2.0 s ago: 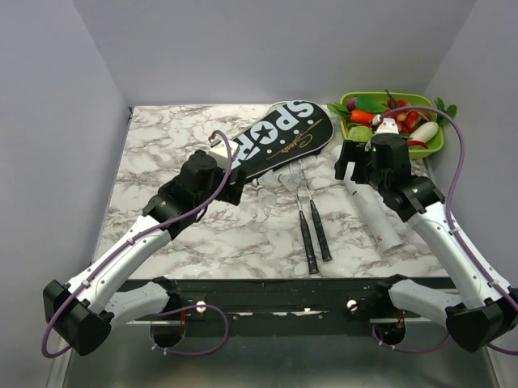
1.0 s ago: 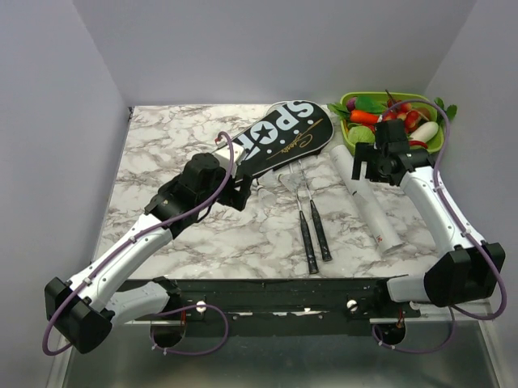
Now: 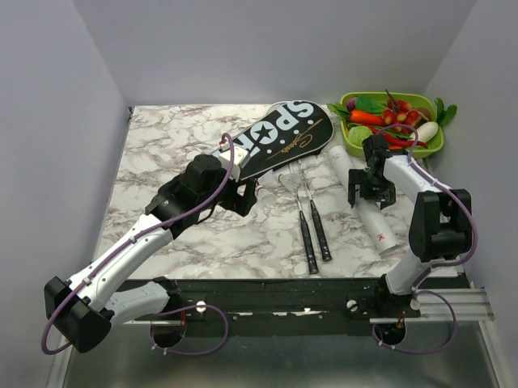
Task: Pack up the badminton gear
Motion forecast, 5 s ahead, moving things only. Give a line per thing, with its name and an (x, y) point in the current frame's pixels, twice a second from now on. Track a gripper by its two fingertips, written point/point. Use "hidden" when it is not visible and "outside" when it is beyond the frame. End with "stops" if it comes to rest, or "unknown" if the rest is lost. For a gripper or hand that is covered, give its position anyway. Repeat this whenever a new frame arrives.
white shuttlecock tube: (363, 200) (358, 201) (352, 196) (338, 188) (321, 186) (292, 211) (261, 231) (255, 236) stops
clear tube lid: (389, 251) (377, 252) (373, 241) (368, 223) (366, 222) (350, 227) (325, 236) (316, 243) (316, 247) hidden hidden
robot's left gripper: (233, 185)/(257, 199) (233, 185)/(257, 199) (231, 184)/(255, 197) (220, 179)/(246, 192) (216, 176)/(243, 189) (212, 174)/(239, 188) (220, 175)/(245, 193) (224, 177)/(248, 196) (245, 186)/(263, 209) (285, 220)/(288, 249) (291, 216)/(291, 245)
robot's right gripper: (353, 206)/(379, 208) (349, 209)/(371, 211) (347, 207)/(365, 209) (325, 187)/(344, 182) (325, 185)/(345, 177) (285, 218)/(296, 204) (266, 238)/(272, 224) (261, 241)/(268, 223) (287, 211)/(309, 194) (324, 233)/(350, 225) (330, 243)/(354, 238)

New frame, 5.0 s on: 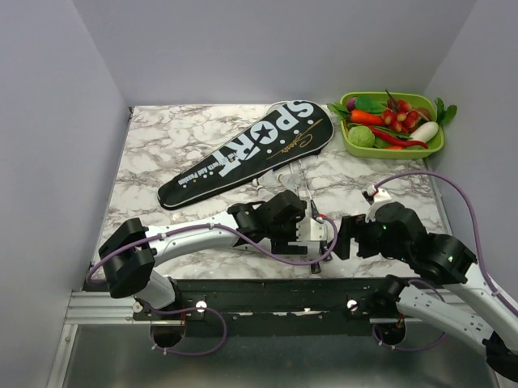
white shuttlecock tube: (255, 239) (255, 239) (255, 239) (253, 238) (247, 242) (239, 248) (231, 255) (231, 255) stops
robot's left gripper: (291, 216)/(291, 245) (293, 224)/(291, 253) (293, 235)/(290, 262) (292, 234)/(290, 253) (289, 229)/(291, 248) (272, 233)/(279, 253) (265, 232)/(273, 253) (266, 234)/(273, 256) (268, 236)/(274, 258) stops
robot's right gripper: (330, 243)/(354, 238) (332, 245)/(357, 240) (335, 249)/(360, 243) (335, 249)/(359, 243) (335, 246)/(357, 237) (320, 252)/(335, 239) (295, 239)/(303, 231) (289, 235)/(293, 230) (287, 237)/(289, 234) (287, 237)/(287, 237) (294, 236)/(294, 236)

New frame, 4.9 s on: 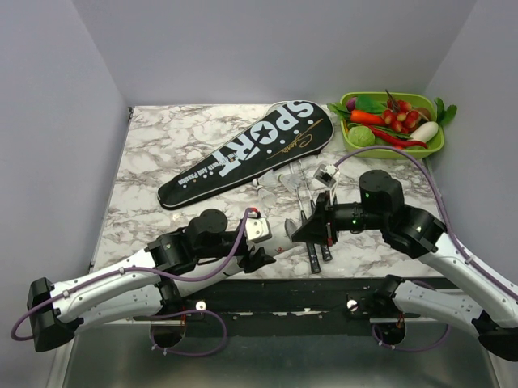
white shuttlecock tube: (235, 258) (235, 258) (234, 259) (233, 257) (231, 254) (229, 251) (228, 249) (228, 249) (228, 249) (231, 253) (232, 255)
clear tube lid: (291, 230) (309, 200) (348, 202) (356, 204) (355, 205) (355, 205) (355, 205) (355, 205) (355, 205) (355, 205) hidden
white shuttlecock: (290, 181) (290, 181) (290, 181) (290, 181) (290, 181) (290, 181) (290, 181) (290, 180) (301, 168) (316, 184) (311, 204)
robot's left gripper: (270, 237)/(276, 259) (270, 238)/(276, 260) (269, 238)/(276, 261) (264, 232)/(273, 254) (262, 229)/(272, 250) (257, 223)/(268, 244) (254, 221)/(267, 242) (254, 220)/(266, 241) (254, 221)/(267, 241) (260, 227)/(270, 248) (263, 233)/(271, 254)
robot's right gripper: (292, 237)/(292, 237) (308, 200)/(308, 200) (356, 189)/(356, 189) (368, 198)/(368, 198) (360, 182)/(372, 189) (301, 166)/(315, 174) (289, 167)/(300, 177) (284, 175)/(289, 181) (293, 173)/(293, 173) (320, 174)/(320, 174) (321, 224)/(321, 224)

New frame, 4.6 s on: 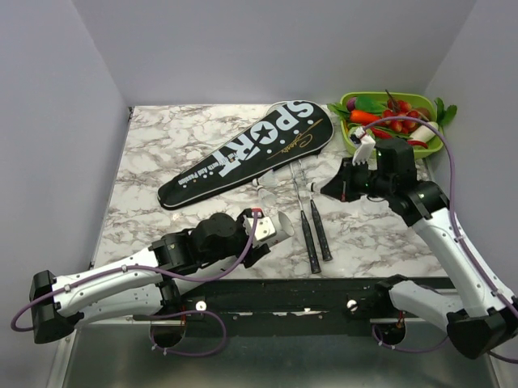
white shuttlecock: (319, 188) (309, 208) (300, 227) hidden hidden hidden hidden hidden hidden hidden hidden
robot's left gripper: (261, 229)/(271, 251) (263, 233)/(271, 255) (263, 235)/(271, 258) (264, 236)/(271, 259) (263, 236)/(271, 258) (264, 235)/(272, 257) (264, 235)/(272, 257) (254, 224)/(266, 245) (248, 219)/(261, 240) stops
robot's right gripper: (322, 190)/(322, 190) (318, 229)/(318, 229) (304, 232)/(304, 232) (284, 234)/(284, 234) (271, 243)/(271, 243) (277, 237)/(281, 230) (289, 200)/(300, 193) (279, 177)/(292, 183) (265, 185)/(276, 195) (258, 188)/(267, 200) (256, 186)/(263, 195)

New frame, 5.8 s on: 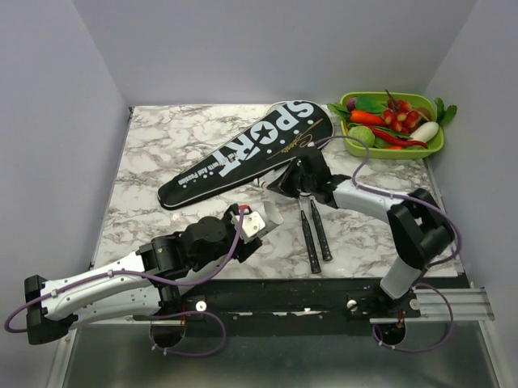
white shuttlecock tube: (227, 249) (230, 254) (234, 259) (234, 262) (233, 262) (233, 263) (233, 263) (233, 260) (231, 256) (227, 251) (226, 250)
white shuttlecock: (270, 190) (291, 195) (312, 220) (305, 239) hidden hidden hidden hidden hidden hidden hidden
robot's left gripper: (249, 220)/(262, 240) (258, 229)/(268, 250) (266, 238)/(273, 260) (267, 241)/(273, 264) (266, 242)/(272, 265) (266, 243)/(272, 266) (267, 244)/(273, 267) (268, 244)/(273, 267) (256, 228)/(267, 250) (250, 222)/(262, 242) (248, 221)/(261, 241)
robot's right gripper: (269, 187)/(269, 187) (299, 197)/(299, 197) (322, 229)/(322, 229) (313, 243)/(313, 243) (289, 245)/(289, 245) (274, 253)/(274, 253) (284, 247)/(288, 242) (303, 208)/(314, 204) (296, 183)/(306, 185) (281, 169)/(289, 173) (274, 171)/(281, 176)

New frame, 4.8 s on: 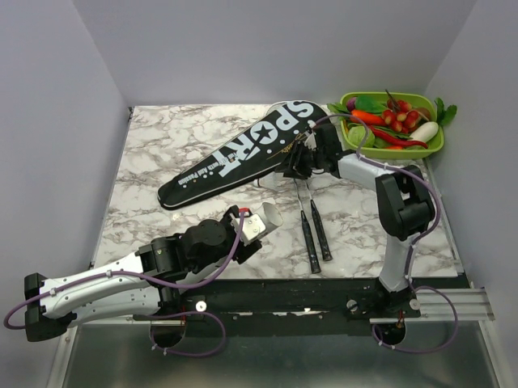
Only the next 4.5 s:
white shuttlecock tube: (226, 250) (226, 250) (226, 250) (227, 250) (229, 253) stops
white shuttlecock: (265, 181) (265, 181) (265, 181) (273, 181) (299, 190) (315, 210) (306, 223) (294, 226) hidden hidden
robot's left gripper: (248, 221)/(261, 241) (248, 221)/(261, 241) (248, 221)/(261, 241) (248, 221)/(261, 241) (254, 225)/(266, 246) (262, 234)/(271, 256) (263, 235)/(271, 257) (262, 234)/(271, 256) (260, 233)/(269, 255) (257, 233)/(266, 255)
robot's right gripper: (276, 171)/(284, 175) (271, 172)/(277, 176) (268, 174)/(270, 175) (273, 175)/(273, 175) (310, 180)/(310, 180) (325, 210)/(325, 210) (312, 224)/(312, 224) (290, 225)/(290, 225) (267, 237)/(267, 237) (267, 236)/(271, 233)

